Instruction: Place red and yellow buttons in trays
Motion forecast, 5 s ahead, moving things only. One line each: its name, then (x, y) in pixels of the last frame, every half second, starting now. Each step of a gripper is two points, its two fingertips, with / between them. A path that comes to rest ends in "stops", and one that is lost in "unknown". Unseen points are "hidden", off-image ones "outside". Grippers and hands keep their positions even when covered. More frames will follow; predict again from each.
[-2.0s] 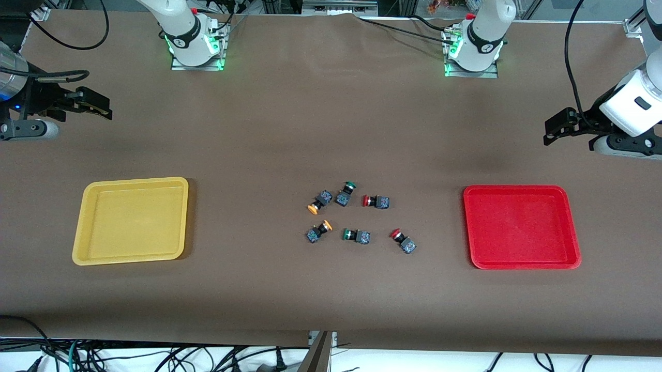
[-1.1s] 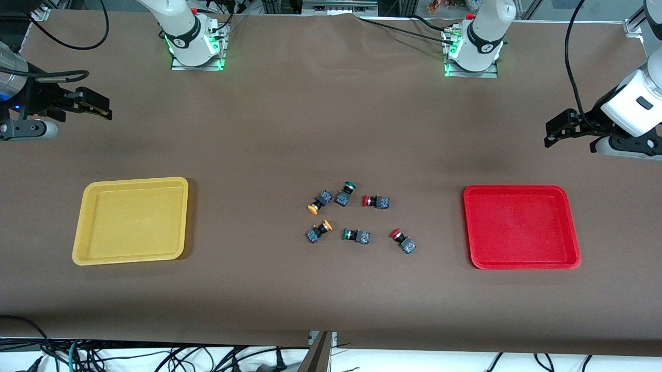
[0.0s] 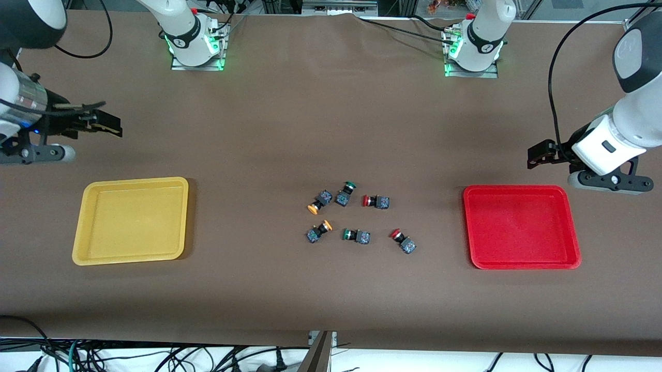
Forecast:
yellow push button: (321, 202) (321, 202) (321, 202) (321, 202) (321, 202) (321, 202) (321, 202) (321, 202) (285, 212) (248, 223) (194, 223)
robot's left gripper: (530, 165)/(568, 169) (476, 177)/(513, 177) (407, 188)/(440, 182) (392, 202)/(421, 194) (388, 199)/(418, 199) (392, 193)/(421, 203) (397, 191)/(422, 209) (391, 188)/(405, 214) (387, 189)/(393, 216) (378, 188)/(381, 213) (377, 192)/(379, 213)
robot's right gripper: (78, 135)/(119, 133) (111, 168)/(148, 166) (180, 197)/(211, 202) (245, 212)/(270, 225) (287, 202)/(309, 217) (304, 189)/(325, 204) (307, 188)/(328, 202) (313, 192)/(327, 202) (310, 200)/(320, 206) (248, 212)/(260, 216) (161, 225)/(175, 225)

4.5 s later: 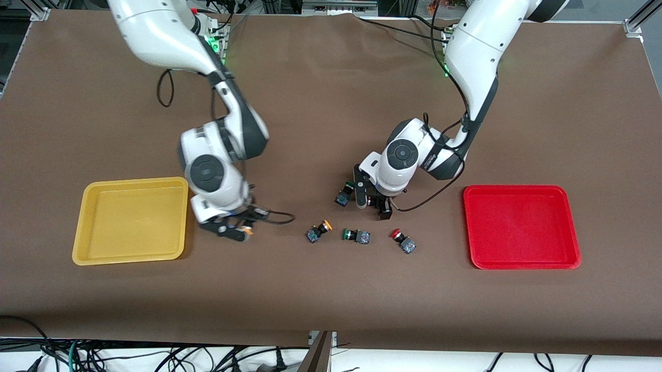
yellow push button: (246, 223) (192, 223) (138, 223) (107, 223) stops
robot's left gripper: (378, 188)/(381, 213) (377, 192)/(379, 213) (379, 198)/(381, 210) (409, 203)/(415, 215) (469, 212)/(480, 223) (509, 219)/(523, 222) (492, 228)/(505, 226) (489, 230)/(513, 226) (498, 229)/(528, 230) (480, 228)/(510, 232) (437, 231)/(464, 223)
robot's right gripper: (244, 213)/(256, 217) (158, 225)/(172, 225) (106, 220)/(120, 220) (100, 218)/(113, 217) (100, 219)/(123, 218) (155, 229)/(184, 232) (226, 232)/(251, 243) (269, 236)/(291, 251) (295, 228)/(316, 242) (301, 225)/(321, 239) (306, 231)/(316, 238)

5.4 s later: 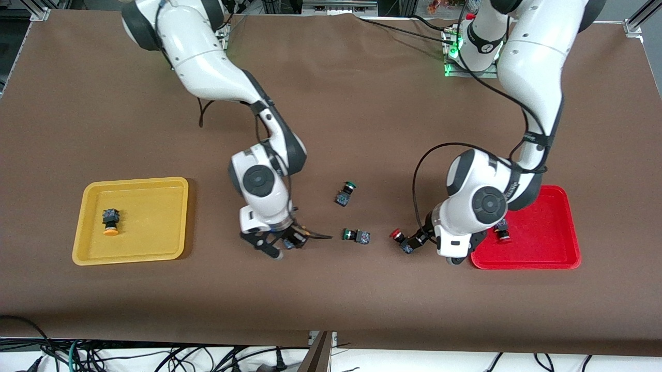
yellow push button: (295, 239) (235, 231) (206, 230) (177, 228) (152, 226) stops
red push button: (403, 242) (405, 241) (420, 236) (434, 232) (455, 227) (510, 222) (522, 225) (524, 228) stops
robot's left gripper: (412, 239)/(432, 221) (399, 251)/(415, 229) (400, 253)/(413, 236) (402, 248)/(410, 240) (447, 235)/(460, 231) (500, 227)/(513, 227) (514, 230)/(526, 231) (517, 234)/(531, 234) (535, 232)/(566, 233) (566, 197)/(604, 200) (556, 167)/(597, 172)
robot's right gripper: (286, 239)/(298, 246) (215, 238)/(229, 241) (148, 242)/(163, 241) (142, 238)/(156, 235) (141, 233)/(158, 230) (119, 230)/(149, 224) (91, 206)/(125, 199) (60, 165)/(99, 157) (56, 138)/(99, 127) (39, 132)/(86, 122) (49, 120)/(94, 113)

